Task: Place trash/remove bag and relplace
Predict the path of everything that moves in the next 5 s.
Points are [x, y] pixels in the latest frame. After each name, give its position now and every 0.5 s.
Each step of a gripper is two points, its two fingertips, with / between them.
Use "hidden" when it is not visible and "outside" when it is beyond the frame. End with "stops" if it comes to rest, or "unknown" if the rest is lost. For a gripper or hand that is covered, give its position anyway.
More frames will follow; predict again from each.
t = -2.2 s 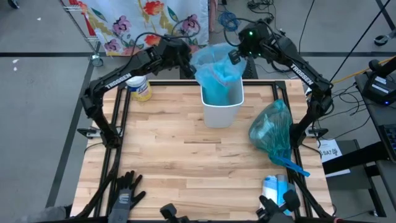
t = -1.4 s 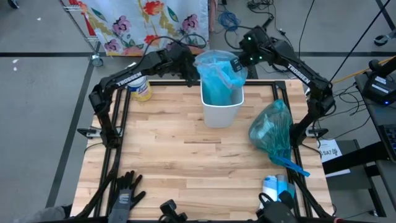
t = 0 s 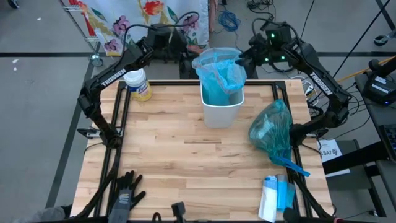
light blue bin liner: [219, 74] [219, 77] [219, 82] [218, 85] [217, 87] [216, 90] stops
robot's left gripper: [197, 54]/[197, 54] [203, 73]/[203, 73] [198, 89]/[198, 89] [193, 98]/[193, 98] [194, 100]/[194, 100] [193, 101]/[193, 101] [187, 98]/[187, 98] [186, 96]/[186, 96] [180, 88]/[180, 88] [184, 84]/[184, 85] [180, 72]/[183, 75]
robot's right gripper: [236, 61]/[239, 57] [235, 80]/[235, 80] [234, 101]/[234, 101] [233, 107]/[233, 107] [235, 109]/[235, 109] [229, 119]/[229, 119] [230, 113]/[230, 113] [247, 102]/[247, 102] [254, 90]/[254, 90] [237, 70]/[237, 70] [229, 66]/[231, 62]

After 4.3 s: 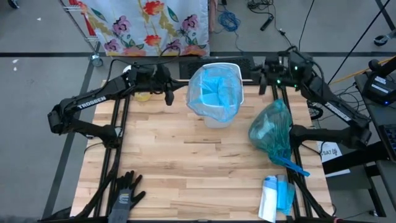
light blue bin liner: [214, 92] [214, 92] [214, 92] [214, 92] [214, 92] [214, 93] [215, 89] [218, 83] stops
robot's left gripper: [184, 85]/[184, 85] [181, 75]/[183, 76] [183, 74]/[186, 77] [192, 81]/[194, 84] [195, 76]/[195, 76] [194, 69]/[194, 69] [193, 70]/[194, 70] [193, 69]/[193, 70] [194, 70]/[194, 71] [195, 72]/[195, 73] [200, 70]/[200, 70]
robot's right gripper: [241, 75]/[241, 75] [232, 65]/[233, 62] [229, 65]/[232, 60] [229, 71]/[231, 67] [229, 66]/[231, 62] [226, 73]/[228, 70] [230, 63]/[230, 63] [238, 51]/[238, 51] [233, 54]/[233, 54] [234, 53]/[234, 53] [233, 56]/[233, 56]

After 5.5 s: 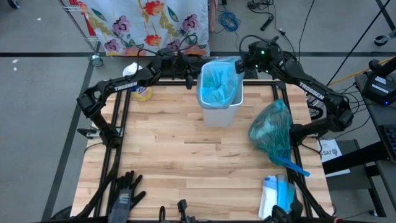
light blue bin liner: [219, 83] [221, 85] [223, 87] [224, 89] stops
robot's left gripper: [201, 71]/[201, 71] [204, 77]/[204, 77] [203, 82]/[203, 82] [199, 82]/[199, 82] [195, 80]/[195, 80] [191, 90]/[191, 90] [197, 96]/[198, 96] [202, 100]/[202, 100] stops
robot's right gripper: [241, 56]/[241, 56] [243, 70]/[243, 70] [247, 74]/[247, 74] [256, 81]/[257, 80] [269, 87]/[269, 87] [259, 87]/[259, 87] [247, 90]/[247, 90] [236, 102]/[236, 102] [247, 101]/[247, 101] [248, 101]/[248, 101] [241, 113]/[241, 113]

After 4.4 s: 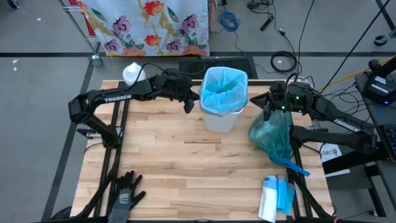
robot's left gripper: [200, 98]/[200, 98] [200, 98]/[200, 98] [201, 101]/[201, 101] [201, 101]/[201, 101] [201, 101]/[201, 101] [201, 101]/[201, 101] [200, 102]/[201, 102] [200, 103]/[200, 103] [200, 103]/[200, 103] [200, 104]/[200, 105] [201, 107]/[201, 107]
robot's right gripper: [250, 100]/[250, 100] [242, 111]/[242, 111] [243, 116]/[243, 116] [247, 108]/[247, 108] [241, 108]/[241, 104] [239, 108]/[240, 102] [237, 111]/[237, 105] [235, 115]/[235, 109] [236, 109]/[236, 108] [234, 113]/[234, 110] [238, 115]/[238, 115]

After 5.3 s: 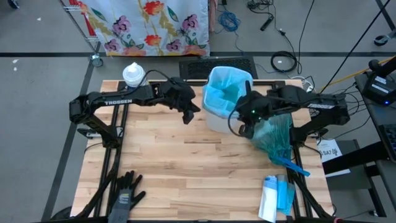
robot's left gripper: [200, 110]/[200, 110] [195, 117]/[195, 118] [190, 109]/[190, 109] [192, 103]/[192, 103] [197, 105]/[197, 105] [198, 97]/[198, 97] [194, 91]/[194, 91] [202, 102]/[202, 103] [193, 101]/[193, 101] [201, 92]/[201, 93] [204, 106]/[204, 106]
robot's right gripper: [239, 119]/[239, 119] [236, 123]/[236, 123] [229, 128]/[230, 127] [229, 132]/[233, 127] [246, 122]/[250, 119] [258, 116]/[258, 116] [249, 112]/[249, 112] [246, 107]/[246, 107] [245, 112]/[245, 112] [242, 106]/[242, 106] [240, 109]/[240, 109]

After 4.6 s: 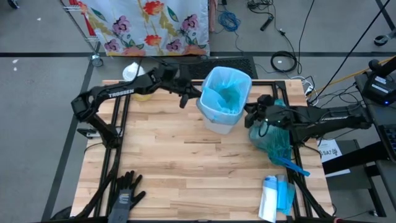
robot's left gripper: [203, 96]/[203, 96] [204, 108]/[204, 108] [196, 101]/[196, 101] [183, 97]/[183, 97] [181, 119]/[181, 119] [179, 137]/[179, 138] [172, 131]/[172, 131] [169, 128]/[169, 129] [159, 127]/[159, 128] [155, 131]/[155, 131] [154, 132]/[154, 133]
robot's right gripper: [242, 105]/[242, 105] [240, 111]/[240, 111] [243, 109]/[243, 109] [246, 120]/[246, 120] [238, 134]/[238, 134] [236, 144]/[236, 144] [238, 141]/[238, 141] [245, 139]/[245, 139] stops

